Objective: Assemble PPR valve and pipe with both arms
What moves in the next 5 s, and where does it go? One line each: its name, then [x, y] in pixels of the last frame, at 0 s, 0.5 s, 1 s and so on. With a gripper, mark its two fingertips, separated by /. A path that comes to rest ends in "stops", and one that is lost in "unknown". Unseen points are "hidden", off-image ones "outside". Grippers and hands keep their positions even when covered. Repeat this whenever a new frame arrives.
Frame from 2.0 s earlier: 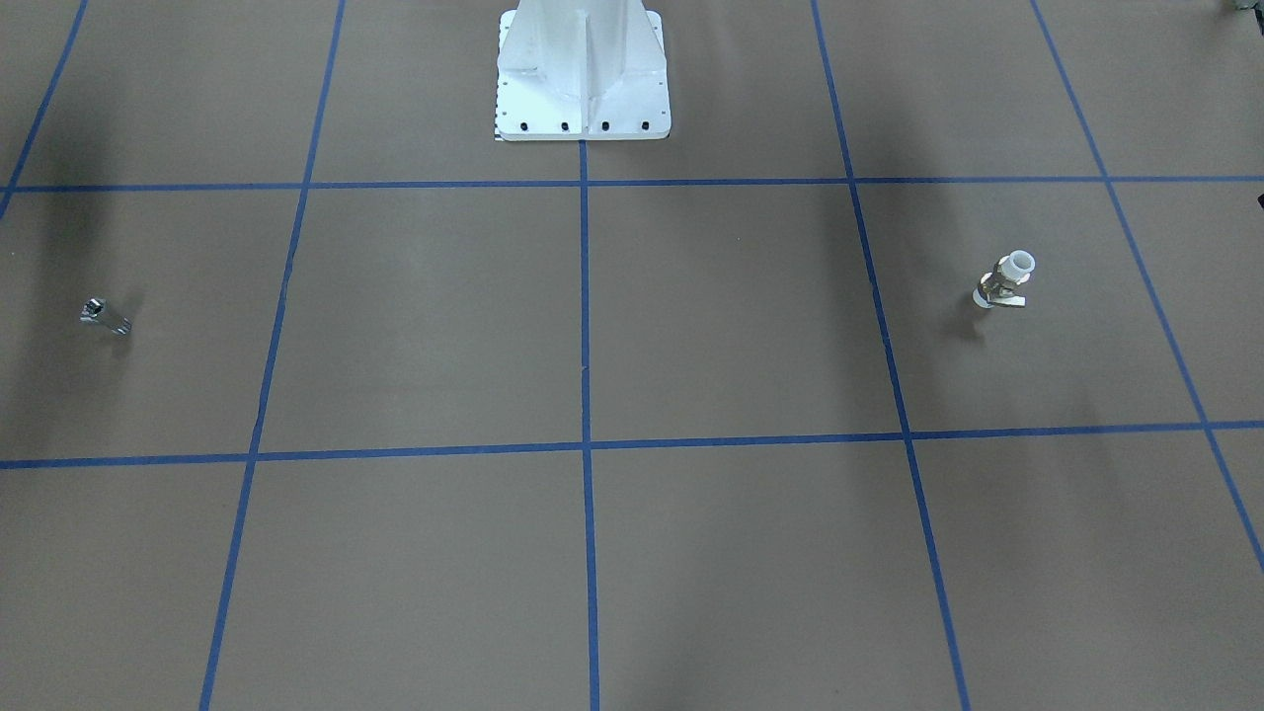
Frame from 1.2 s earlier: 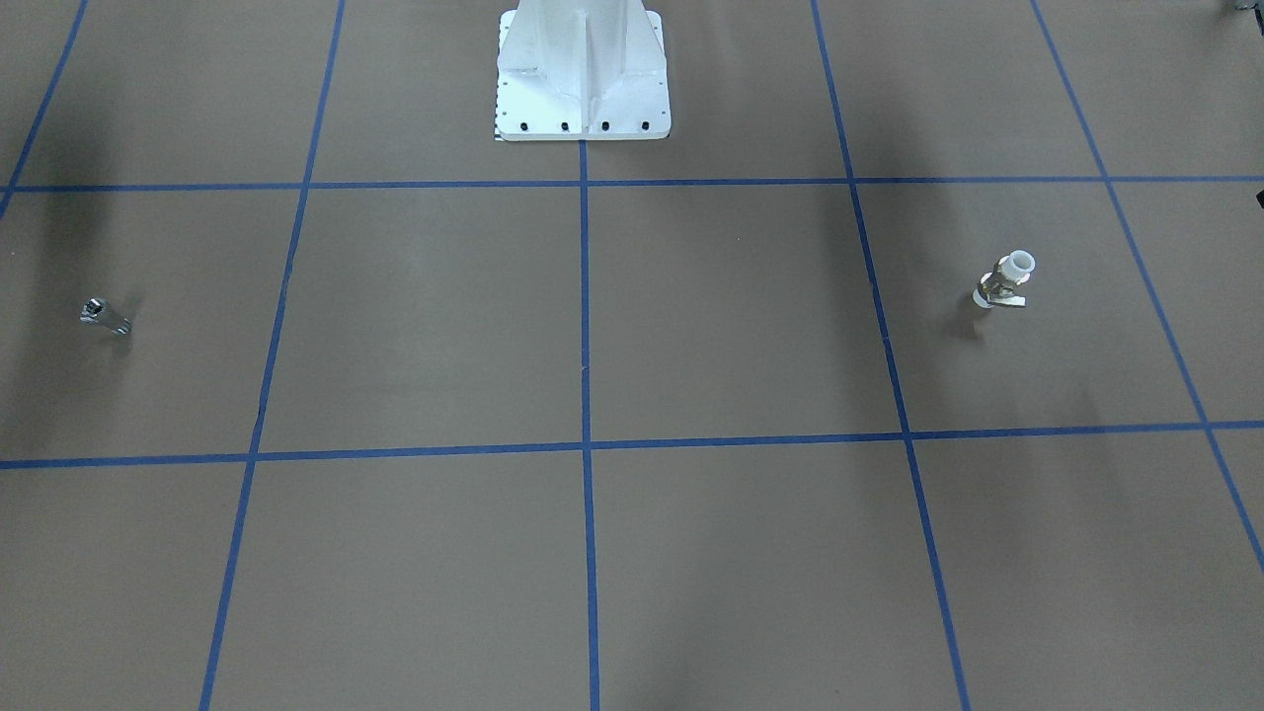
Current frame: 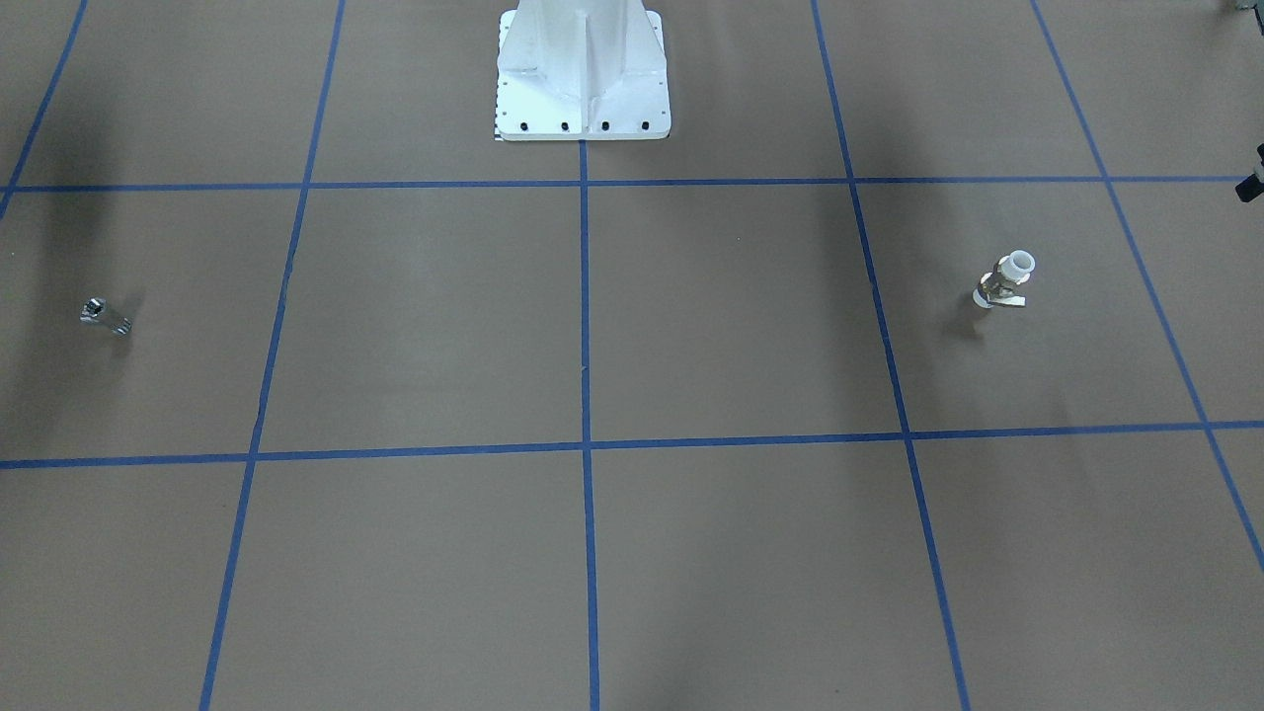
white PPR valve with handle: [1003, 280] [1003, 280] [1003, 280] [1003, 280] [1003, 280] [1003, 280] [1003, 280] [998, 280] [973, 277] [948, 275] [890, 279]
robot's left gripper: outside/[1242, 196] outside/[1235, 200] outside/[1199, 213] [1154, 249]/[1088, 243] [1069, 263]/[1005, 258] [1049, 273]/[988, 269] [1042, 274]/[984, 271] [1038, 273]/[987, 270] [1024, 274]/[995, 272] [1012, 262]/[982, 259] [920, 263]/[885, 258]

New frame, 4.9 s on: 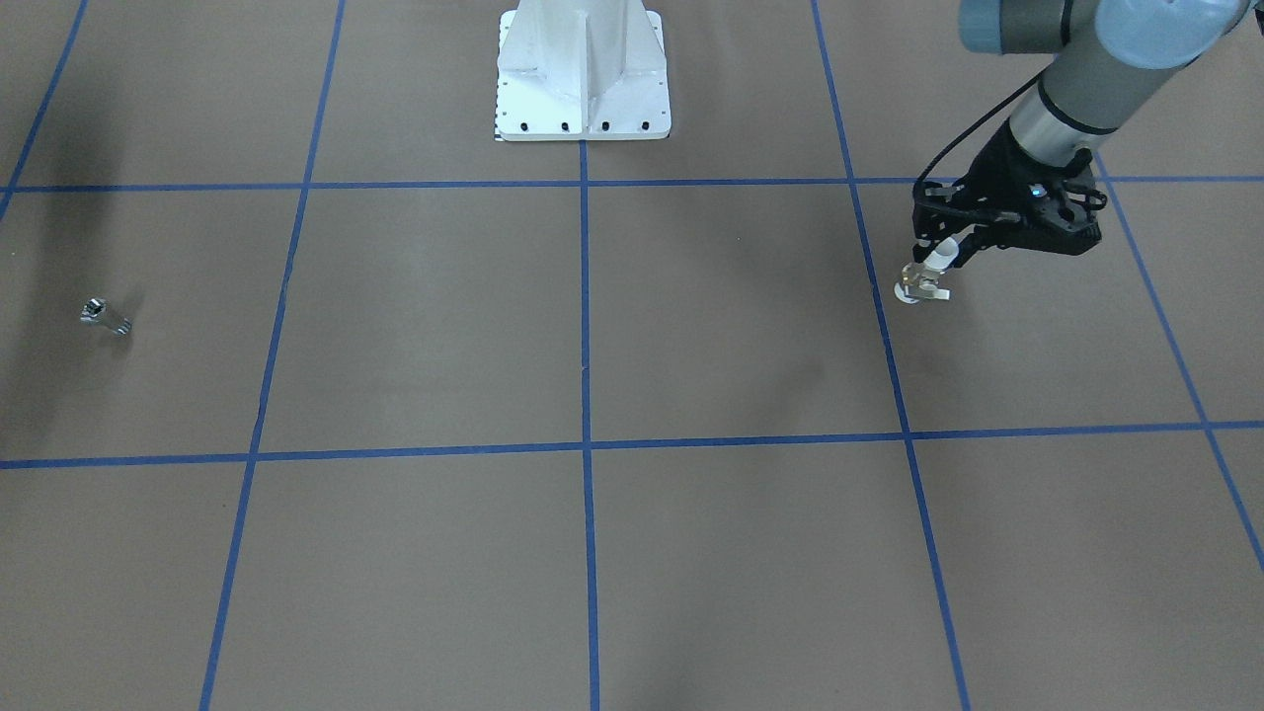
white PPR valve with handle: [928, 273] [749, 303] [627, 328] [602, 343] [577, 358] stops
robot's left gripper: [952, 262]/[919, 258] [761, 283]/[726, 281] [622, 332]/[586, 330] [595, 358]/[560, 356] [594, 354]/[560, 352] [599, 354]/[565, 352] [599, 353]/[565, 351] [600, 353]/[566, 352] [600, 353]/[565, 351] [612, 349]/[555, 346] [689, 303]/[613, 297]

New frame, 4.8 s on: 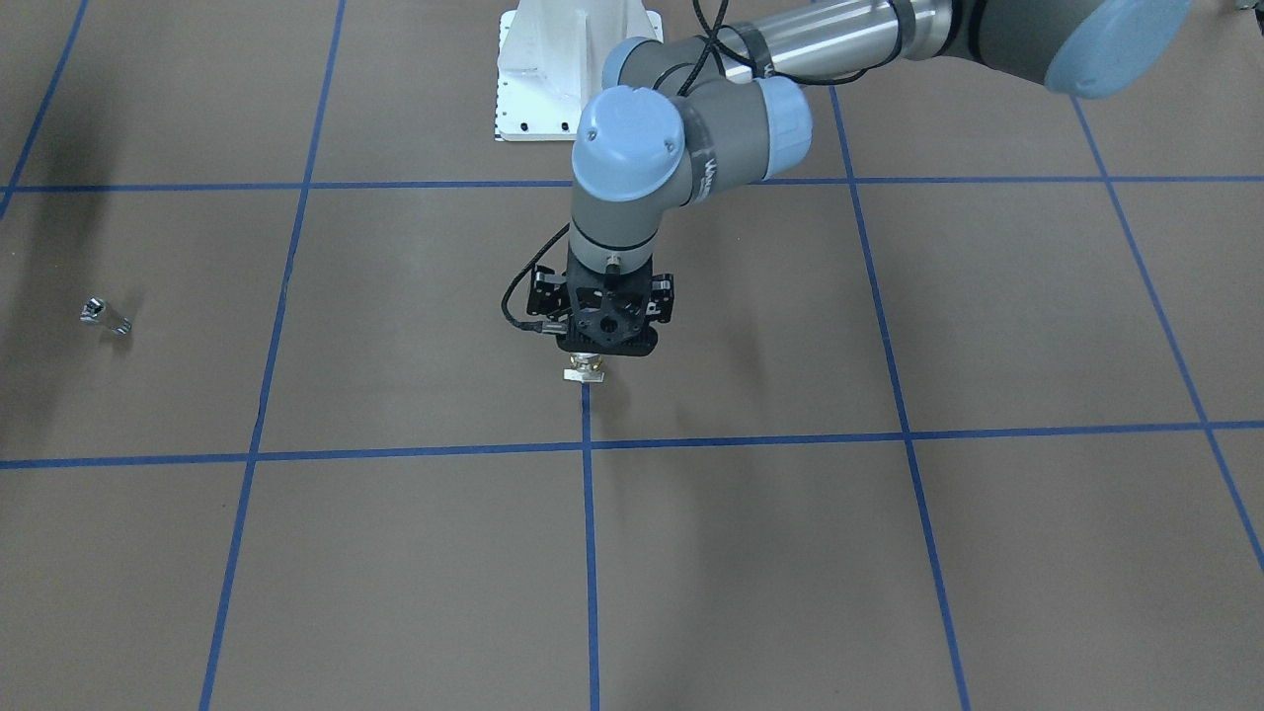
small chrome pipe fitting: [105, 316] [105, 316] [105, 316] [105, 316] [105, 316] [105, 316] [105, 316] [105, 316] [137, 326] [171, 337] [345, 329]
robot's left gripper: [634, 333]/[561, 327] [762, 278]/[686, 271] [827, 263]/[752, 253] [831, 264]/[756, 253] [833, 264]/[758, 254] [834, 263]/[759, 253] [834, 263]/[759, 254] [834, 263]/[758, 254] [835, 263]/[759, 254] [854, 262]/[778, 251] [914, 267]/[836, 254]
robot's right gripper: outside [1, 278]/outside [86, 293]/[12, 300] [115, 300]/[43, 307] [131, 315]/[67, 321] [130, 316]/[77, 321] [127, 316]/[80, 320] [125, 316]/[86, 320] [127, 316]/[106, 318] [223, 349]/[201, 351] [417, 339]/[394, 337]

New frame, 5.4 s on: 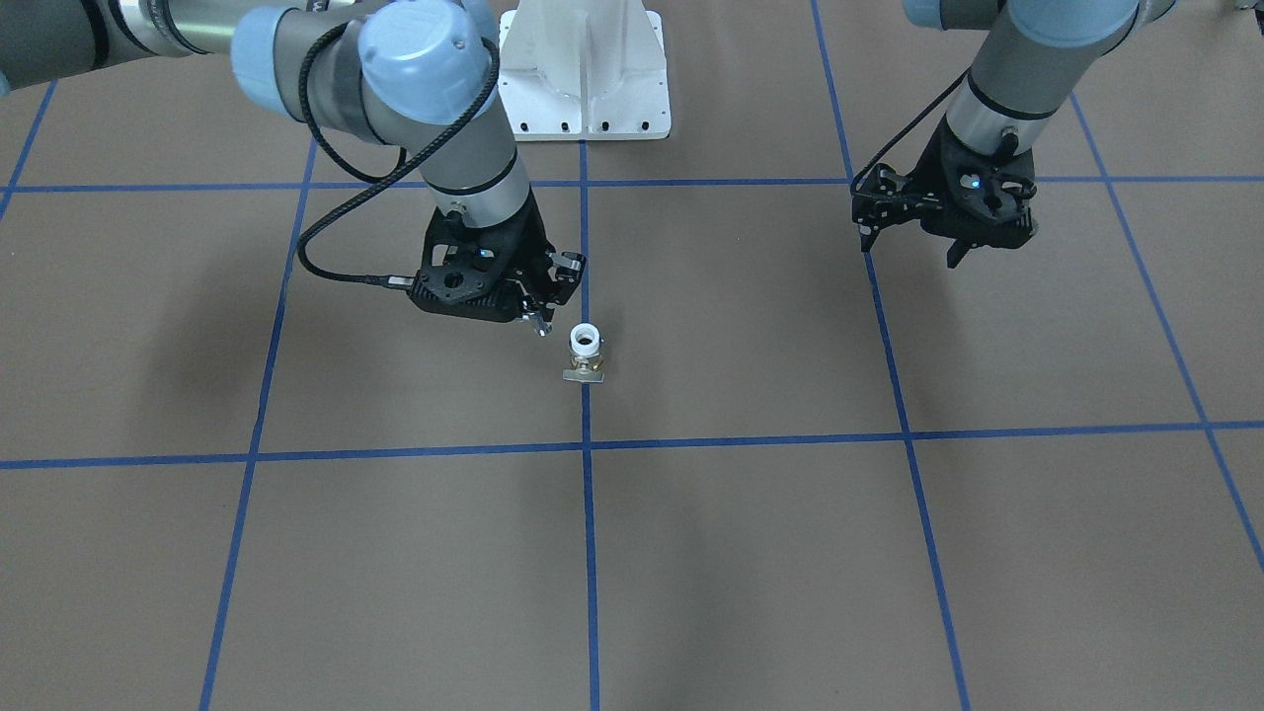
small chrome pipe fitting: [535, 316] [567, 314] [586, 314] [584, 319] [582, 323] [581, 325] [581, 326] [581, 326] [581, 326] hidden hidden
robot's right gripper: [545, 321]/[522, 318] [589, 312]/[566, 308] [607, 321]/[584, 318] [604, 325]/[582, 321] [600, 325]/[578, 320] [598, 329]/[576, 324] stops

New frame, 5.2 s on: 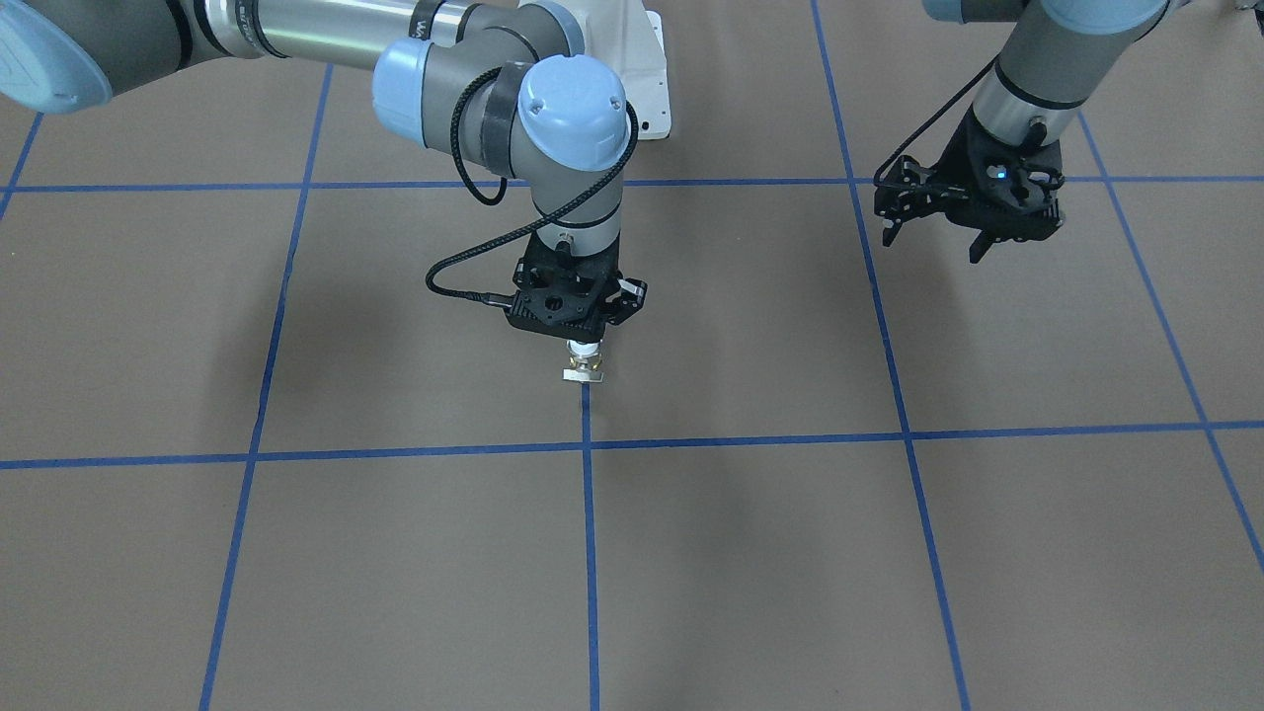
robot's left gripper: [968, 258]/[889, 242] [968, 252]/[887, 235] [965, 244]/[885, 227] [964, 241]/[884, 224] [979, 238]/[899, 221] [1102, 222]/[1019, 201] [1234, 206]/[1149, 187] outside/[1215, 183] outside stops
robot's right gripper: [594, 336]/[573, 332] [595, 340]/[569, 334] [609, 340]/[561, 329] [615, 330]/[551, 318] [469, 302]/[390, 293] [237, 297]/[148, 296] outside outside outside outside outside

